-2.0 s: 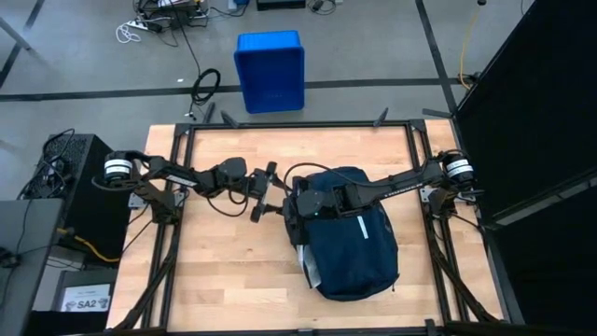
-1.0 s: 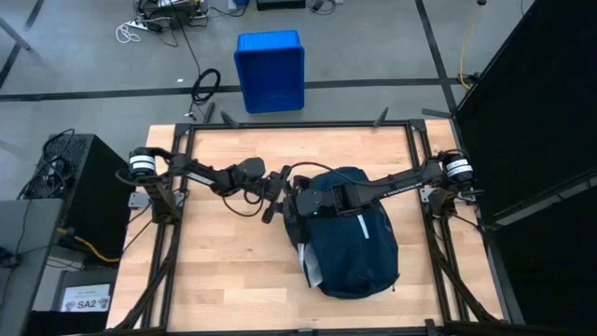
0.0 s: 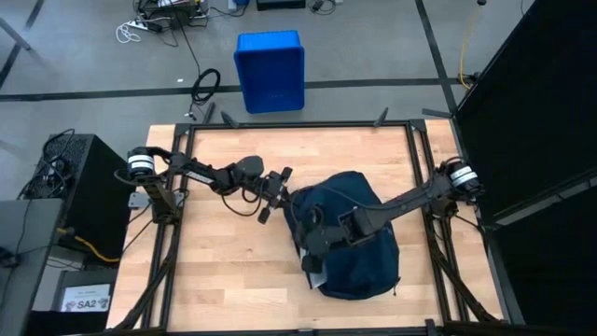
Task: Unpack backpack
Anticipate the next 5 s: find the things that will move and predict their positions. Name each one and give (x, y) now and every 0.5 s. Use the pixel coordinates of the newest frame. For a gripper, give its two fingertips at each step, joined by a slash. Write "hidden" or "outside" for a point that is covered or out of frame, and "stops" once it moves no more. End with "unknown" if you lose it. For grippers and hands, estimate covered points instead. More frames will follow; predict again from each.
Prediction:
robot's left gripper: (301, 202)/(301, 202) (297, 212)/(297, 212) (306, 224)/(304, 230) (299, 229)/(296, 240) (303, 235)/(297, 243) (310, 244)/(304, 249) (320, 235)/(312, 241) (315, 238)/(314, 239) (311, 232)/(311, 232) (308, 221)/(308, 221) (309, 224)/(309, 224)
robot's right gripper: (295, 247)/(295, 247) (305, 255)/(305, 255) (306, 253)/(306, 253) (308, 257)/(308, 257) (309, 262)/(309, 262) (309, 265)/(309, 265) (308, 265)/(308, 265) (308, 265)/(308, 265) (311, 270)/(311, 270) (321, 290)/(321, 290) (296, 260)/(296, 258)

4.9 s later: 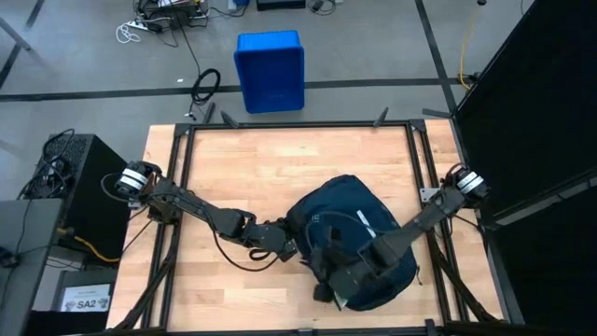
dark blue backpack: (352, 242) (353, 242) (354, 232) (352, 229) (350, 228) (349, 228) (349, 226) (349, 224) (348, 223) (342, 206) (337, 198)
robot's left gripper: (309, 224)/(309, 224) (306, 224)/(306, 224) (304, 229)/(304, 229) (304, 231)/(304, 231) (303, 233)/(303, 233) (300, 229)/(300, 229) (298, 224)/(298, 224) (294, 209)/(294, 209) (292, 207)/(292, 207) (291, 214)/(291, 214) (290, 215)/(290, 215)
robot's right gripper: (302, 262)/(302, 260) (308, 252)/(308, 251) (312, 246)/(313, 243) (300, 251)/(307, 237) (301, 240)/(301, 239) (312, 254)/(312, 254) (328, 263)/(328, 263) (343, 271)/(343, 271) (339, 289)/(339, 289) (350, 242)/(350, 242) (341, 250)/(341, 250)

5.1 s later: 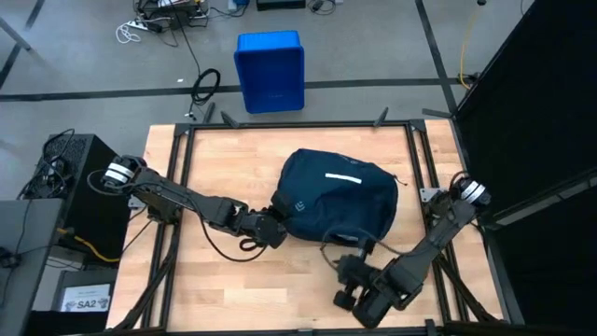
dark blue backpack: (337, 198) (337, 199) (337, 199) (337, 199) (335, 200) (334, 198) (334, 196) (331, 195) (324, 192) (316, 192) (309, 196)
robot's left gripper: (291, 216)/(291, 216) (292, 219)/(292, 219) (293, 219)/(293, 219) (289, 220)/(289, 220) (288, 220)/(288, 220) (289, 220)/(289, 220) (290, 220)/(290, 220) (290, 221)/(290, 221) (290, 221)/(290, 221) (288, 222)/(288, 222) (268, 230)/(268, 230)
robot's right gripper: (333, 263)/(333, 261) (327, 255)/(335, 245) (313, 250)/(320, 241) (322, 243)/(323, 243) (336, 257)/(336, 257) (323, 281)/(323, 281) (322, 244)/(323, 242) (329, 247)/(334, 238) (322, 238)/(328, 230) (317, 225)/(319, 222) (335, 226)/(335, 226)

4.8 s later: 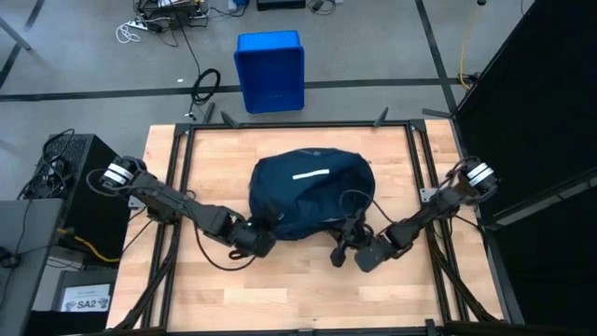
dark blue backpack: (312, 194) (306, 200) (298, 208) (297, 210) (297, 208) (296, 207) (295, 207) (295, 206) (295, 203) stops
robot's left gripper: (274, 225)/(274, 225) (257, 231)/(257, 231) (245, 237)/(245, 237) (246, 238)/(246, 238) (250, 229)/(248, 239) (281, 252)/(276, 265) (308, 243)/(302, 257) (306, 226)/(302, 239) (306, 234)/(306, 234) (312, 229)/(312, 229) (311, 226)/(311, 226)
robot's right gripper: (324, 228)/(324, 228) (352, 223)/(352, 223) (366, 224)/(366, 224) (352, 232)/(352, 232) (350, 232)/(350, 231) (348, 228)/(348, 228) (346, 229)/(346, 228) (339, 238)/(339, 237) (328, 251)/(328, 250) (322, 251)/(322, 251) (326, 247)/(326, 247)

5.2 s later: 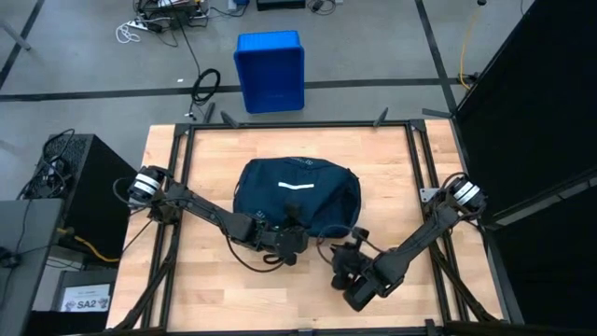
dark blue backpack: (297, 199) (297, 199) (296, 199) (289, 199) (288, 205) (286, 208) (281, 202) (279, 207) stops
robot's left gripper: (311, 226)/(311, 226) (311, 227)/(311, 227) (311, 229)/(311, 229) (294, 231)/(294, 231) (288, 251)/(288, 251) (263, 241)/(263, 241) (262, 224)/(261, 229) (265, 216)/(263, 236) (275, 248)/(268, 270) (318, 237)/(316, 255) (328, 235)/(327, 244)
robot's right gripper: (332, 247)/(332, 246) (320, 245)/(329, 232) (318, 235)/(320, 232) (344, 230)/(344, 230) (359, 220)/(359, 220) (350, 229)/(350, 229) (332, 236)/(332, 236) stops

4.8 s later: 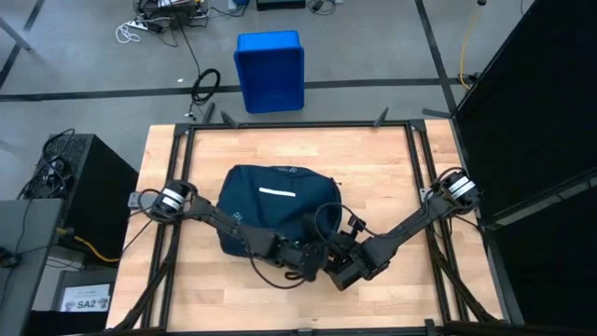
dark blue backpack: (278, 211) (277, 212) (283, 219) (282, 217) (266, 201) stops
robot's left gripper: (330, 233)/(328, 250) (323, 244)/(323, 244) (309, 266)/(309, 266) (281, 257)/(281, 257) (249, 228)/(249, 228) (253, 232)/(253, 232) (252, 239)/(250, 248) (260, 242)/(255, 260) (279, 204)/(279, 223) (316, 174)/(316, 192) (332, 179)/(330, 195)
robot's right gripper: (331, 237)/(331, 237) (333, 236)/(333, 236) (340, 222)/(340, 222) (344, 225)/(344, 225) (328, 246)/(328, 244) (336, 211)/(341, 203) (327, 229)/(330, 223) (333, 230)/(335, 225) (344, 201)/(345, 196) (339, 187)/(341, 181) (340, 182)/(341, 179)

